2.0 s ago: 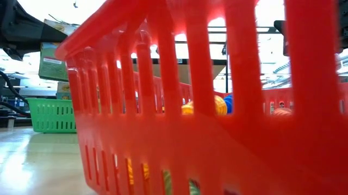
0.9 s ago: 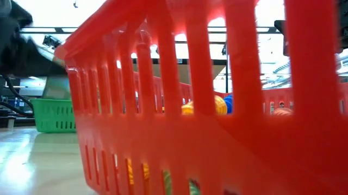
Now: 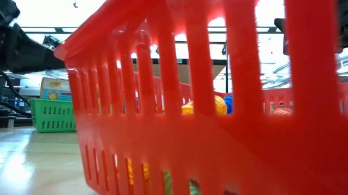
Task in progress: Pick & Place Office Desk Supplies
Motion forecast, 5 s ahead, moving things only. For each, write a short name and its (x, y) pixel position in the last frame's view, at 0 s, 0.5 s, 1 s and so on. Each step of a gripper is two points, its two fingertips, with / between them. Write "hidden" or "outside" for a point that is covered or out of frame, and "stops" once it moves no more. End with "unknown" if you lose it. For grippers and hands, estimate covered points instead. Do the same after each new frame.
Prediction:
small yellow crayon box: hidden hidden hidden hidden hidden hidden (146, 64) hidden hidden (90, 10) hidden
robot's left gripper: (70, 66)/(70, 62) (80, 32)/(78, 28) (129, 46)/(124, 34) (124, 95)/(120, 88) (116, 135)/(110, 135) (119, 134)/(114, 136) (127, 94)/(126, 94) outside outside (96, 24)/(94, 21) (98, 43)/(98, 41)
robot's right gripper: (296, 2)/(276, 17) (296, 3)/(276, 18) (296, 9)/(276, 23) (297, 18)/(277, 29) (297, 18)/(277, 28) (297, 18)/(277, 28) (293, 20)/(275, 30) (293, 22)/(275, 31) stops

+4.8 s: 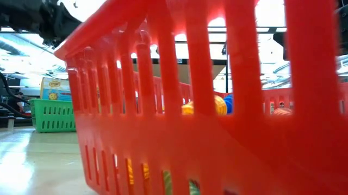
robot's left gripper: (100, 35)/(99, 34) (98, 51)/(98, 49) (105, 66)/(106, 64) (96, 62)/(96, 60) (80, 80)/(79, 79) (110, 44)/(109, 44) (136, 12)/(136, 11) (148, 4)/(148, 1) (126, 13)/(125, 10) (128, 24)/(126, 21) (127, 25)/(125, 22)
robot's right gripper: (294, 24)/(275, 33) (293, 24)/(275, 33) (292, 24)/(274, 34) (292, 24)/(274, 34) (290, 26)/(273, 35) (287, 2)/(271, 15) outside (195, 21)/(187, 13) (186, 8)/outside (160, 7)/outside (152, 13)/outside

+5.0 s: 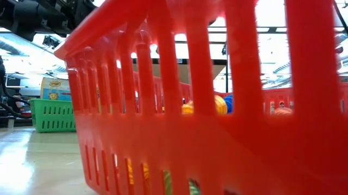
robot's left gripper: (127, 25)/(125, 22) (129, 31)/(126, 28) (132, 31)/(129, 28) (132, 31)/(129, 28) (132, 30)/(128, 24) (128, 0)/outside outside outside outside outside outside
robot's right gripper: (152, 13)/outside (149, 12)/outside (145, 23)/(136, 10) (140, 15)/(136, 8) (137, 15)/(135, 11) (131, 2)/outside outside outside outside outside outside

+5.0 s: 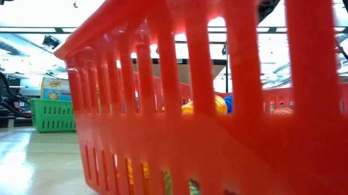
wooden shelf with black metal frame: (177, 82) (177, 82) (177, 82) (177, 82) (177, 82) (177, 82) (177, 82) (177, 82) (177, 82) (193, 81) (217, 80)
robot's left gripper: outside outside outside outside outside outside outside (112, 9)/(111, 7) (115, 39)/(114, 39) (138, 34)/(139, 32) (154, 12)/(154, 10)

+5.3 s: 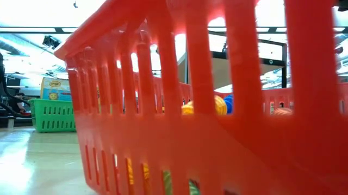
robot's left gripper: outside outside outside (101, 66)/(102, 64) (107, 68)/(107, 67) (99, 69)/(100, 68) (95, 85)/(95, 85) (94, 97)/(94, 98) (94, 97)/(95, 97) (102, 78)/(103, 77) outside
robot's right gripper: outside outside outside outside outside outside outside outside outside outside outside/(267, 9)

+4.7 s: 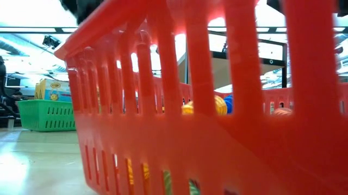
red plastic basket with yarn: (213, 103) (213, 103) (213, 103) (213, 103) (213, 103) (213, 103) (210, 93) (220, 36) (219, 19) (214, 15) (209, 12)
robot's left gripper: (117, 52)/(119, 49) outside outside outside outside outside outside outside outside outside outside
robot's right gripper: outside outside/(264, 8) outside outside/(307, 23) outside/(309, 63) outside/(289, 102) outside outside outside outside (236, 7)/(235, 7)

